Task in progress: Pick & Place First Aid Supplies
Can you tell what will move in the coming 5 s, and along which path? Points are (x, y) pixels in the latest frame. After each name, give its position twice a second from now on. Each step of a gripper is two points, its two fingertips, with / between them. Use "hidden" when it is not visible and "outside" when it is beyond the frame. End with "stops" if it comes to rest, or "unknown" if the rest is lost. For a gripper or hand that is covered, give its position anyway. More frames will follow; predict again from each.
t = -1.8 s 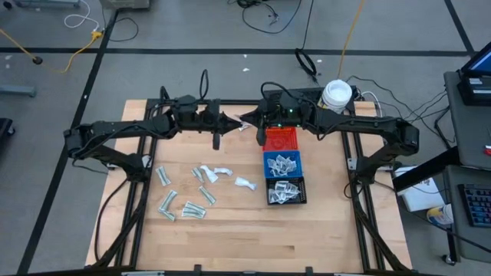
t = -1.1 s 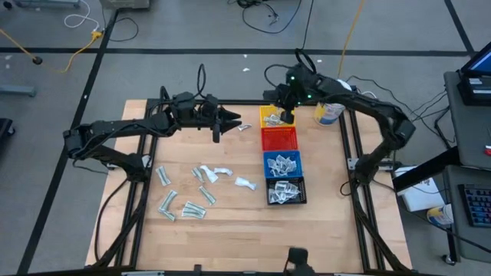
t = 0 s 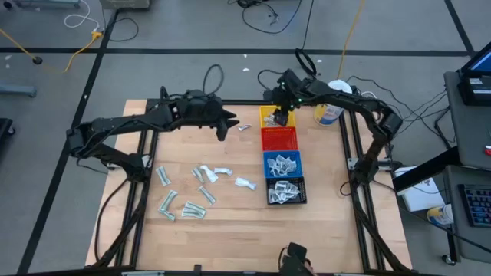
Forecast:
small silver sachet: (244, 127) (244, 127) hidden hidden hidden (252, 122) (251, 122) (251, 123) (251, 123) (266, 117) (271, 118)
robot's left gripper: (236, 117)/(239, 123) (237, 109)/(241, 114) (237, 121)/(241, 127) (240, 127)/(244, 133) (236, 130)/(236, 131) (250, 121)/(250, 121) (248, 125)/(248, 125) (250, 128)/(250, 128) stops
robot's right gripper: (273, 115)/(276, 107) (273, 91)/(278, 83) (284, 80)/(289, 71) (284, 80)/(289, 72) (283, 75)/(289, 66) (279, 83)/(284, 75) (265, 108)/(268, 97) (249, 127)/(250, 114) (248, 123)/(248, 122) (263, 116)/(263, 116) (274, 111)/(274, 111)

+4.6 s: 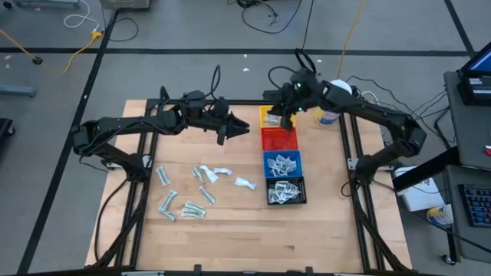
white wrapped gauze roll: (245, 183) (245, 183) (245, 183) (245, 183) (245, 183) (245, 183) (245, 183) (253, 159) (259, 139) (261, 134) (267, 138)
robot's left gripper: (249, 127)/(249, 131) (249, 126)/(249, 131) (248, 129)/(248, 134) (241, 145)/(241, 153) (239, 172)/(236, 180) (246, 177)/(244, 185) (241, 183)/(241, 184) (253, 174)/(253, 174) (260, 139)/(260, 139) (262, 138)/(262, 138) (254, 148)/(255, 152)
robot's right gripper: (267, 114)/(267, 114) (276, 112)/(276, 112) (274, 117)/(276, 111) (268, 111)/(272, 103) (277, 104)/(282, 94) (277, 117)/(280, 105) (277, 113)/(282, 101) (275, 116)/(280, 106) (264, 133)/(267, 123) (259, 133)/(259, 131) (271, 128)/(271, 128)

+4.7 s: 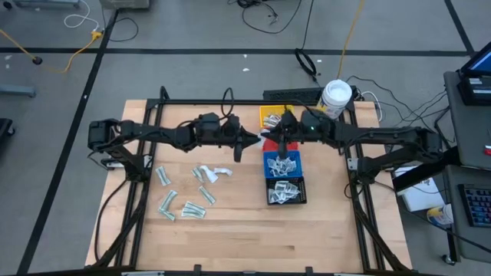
white wrapped gauze roll: (262, 136) (271, 139) (277, 142) stops
white wrapped gauze roll: (222, 171) (222, 171) (226, 168) (236, 162) (245, 156) (253, 149) (258, 142) (262, 135) (274, 136) (276, 140) (274, 143)
robot's left gripper: (261, 138)/(261, 139) (249, 152)/(250, 158) (228, 162)/(229, 168) (224, 168)/(224, 175) (228, 168)/(228, 168) (259, 148)/(259, 148) (265, 139)/(265, 139) (264, 138)/(264, 139) (244, 156)/(246, 162) (221, 164)/(223, 171) (206, 168)/(200, 175)
robot's right gripper: (260, 133)/(260, 133) (275, 130)/(275, 130) (276, 138)/(277, 132) (273, 134)/(276, 123) (273, 131)/(276, 122) (265, 133)/(267, 122) (261, 138)/(262, 129) (261, 133)/(261, 133) (278, 132)/(278, 132) (277, 135)/(277, 130) (276, 138)/(277, 129)

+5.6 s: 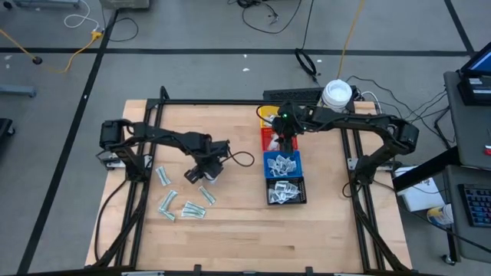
white wrapped gauze roll: (209, 176) hidden (234, 142) (238, 128) (249, 125) (269, 134) (276, 135) stops
robot's left gripper: (211, 169)/(204, 176) (209, 172)/(208, 173) (233, 151)/(233, 151) (240, 130)/(240, 130) (251, 127)/(251, 127) (241, 140)/(242, 145) (223, 159)/(223, 166) (207, 171)/(201, 180) (203, 175)/(195, 185) (201, 179)/(200, 180) (229, 153)/(229, 154)
robot's right gripper: (275, 141)/(276, 132) (273, 144)/(274, 135) (261, 135)/(263, 126) (248, 125)/(250, 117) (247, 126)/(248, 120) (262, 128)/(262, 128) (279, 133)/(279, 132) (279, 137)/(280, 125) (279, 137)/(280, 125) (277, 134)/(278, 124) (274, 133)/(277, 123)

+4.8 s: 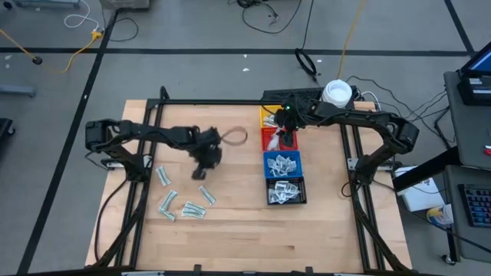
green-white bandage packet: hidden (240, 126) (248, 121) (259, 124) (271, 131) (278, 137) stops
green-white bandage packet: (207, 195) (207, 195) (207, 195) (207, 195) (207, 195) (207, 195) (207, 195) (207, 195) (207, 195) (216, 186) (232, 166)
robot's left gripper: (212, 171)/(212, 171) (245, 124)/(245, 124) (253, 115)/(253, 115) (254, 117)/(254, 117) (241, 140)/(241, 146) (226, 153)/(226, 161) (224, 166)/(221, 173) (208, 181)/(202, 187) (209, 190)/(203, 196) (203, 193)/(203, 193) (237, 155)/(237, 155)
robot's right gripper: (276, 134)/(278, 124) (266, 136)/(269, 126) (249, 131)/(250, 121) (250, 127)/(250, 127) (274, 134)/(274, 134) (278, 134)/(277, 130) (277, 135)/(278, 124) (276, 135)/(278, 124) (276, 136)/(277, 125) (275, 136)/(277, 125) (268, 136)/(270, 126)

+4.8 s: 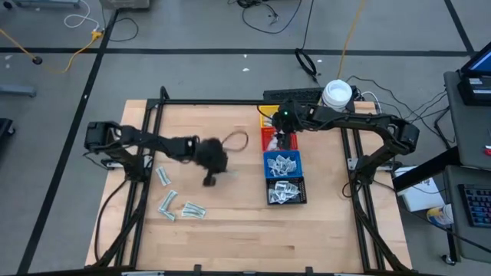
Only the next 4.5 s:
green-white bandage packet: (228, 172) (237, 156) (246, 139) (260, 129) (275, 133) stops
robot's left gripper: (224, 176)/(224, 176) (245, 134)/(245, 134) (248, 132)/(248, 132) (247, 133)/(247, 135) (239, 141)/(241, 147) (229, 149)/(235, 154) (213, 163)/(223, 162) (179, 170)/(191, 168) (157, 176)/(170, 173) (157, 178)/(168, 175)
robot's right gripper: (274, 136)/(276, 125) (255, 133)/(257, 123) (249, 131)/(250, 125) (255, 131)/(255, 130) (273, 132)/(273, 132) (276, 138)/(278, 126) (275, 137)/(277, 124) (272, 135)/(273, 121) stops

